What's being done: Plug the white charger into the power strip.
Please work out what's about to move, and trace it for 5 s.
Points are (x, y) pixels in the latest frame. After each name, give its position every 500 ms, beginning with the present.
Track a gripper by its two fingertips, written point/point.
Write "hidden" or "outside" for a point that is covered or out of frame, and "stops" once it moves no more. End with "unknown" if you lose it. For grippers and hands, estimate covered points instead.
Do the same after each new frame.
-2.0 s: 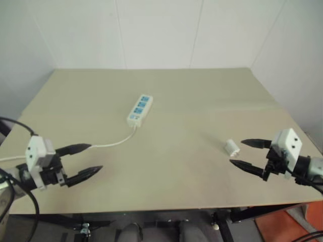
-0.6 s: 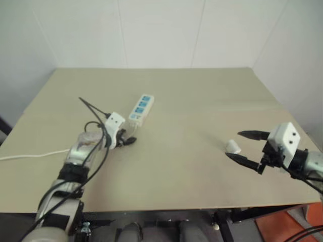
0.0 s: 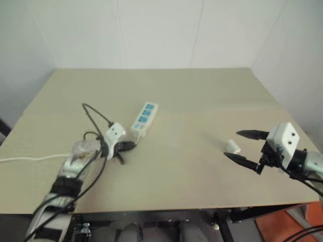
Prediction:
white power strip with blue sockets: (145, 119) (151, 135) (151, 135) (152, 135) (157, 137) (168, 148) (170, 171) stops
left gripper: (134, 143)/(137, 145) (123, 159)/(127, 173) (134, 137)/(146, 151) (140, 133)/(154, 145) (145, 138)/(157, 148) (153, 143)/(161, 160) (156, 160)/(159, 181) stops
right gripper: (236, 133)/(224, 153) (235, 133)/(223, 153) (233, 133)/(221, 153) (231, 132)/(219, 152) (232, 128)/(219, 149) (231, 126)/(218, 148) (228, 127)/(217, 148) (235, 115)/(220, 132) (244, 124)/(231, 140) (239, 131)/(227, 145) (235, 137)/(221, 150)

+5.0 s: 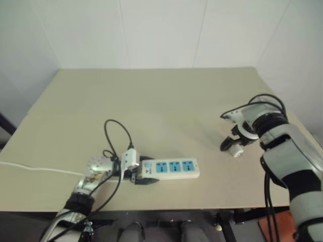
white charger: (235, 149) (232, 149) (220, 114) (190, 121) (166, 143) (161, 151) (158, 156) (157, 158) (156, 158) (157, 158) (157, 160)
right gripper: (235, 137)/(221, 150) (230, 141)/(222, 149) (214, 107)/(210, 111) (186, 112)/(181, 118) (162, 135)/(157, 145) (157, 143)/(153, 153) (154, 148)/(151, 158) (153, 151)/(149, 160) (152, 150)/(148, 160) (154, 151)/(150, 160) (154, 153)/(150, 163)

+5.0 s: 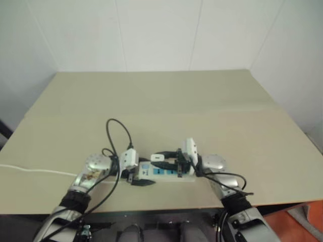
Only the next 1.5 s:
right gripper: (154, 153)/(150, 163) (156, 155)/(153, 165) (155, 155)/(152, 166) (160, 151)/(157, 171)

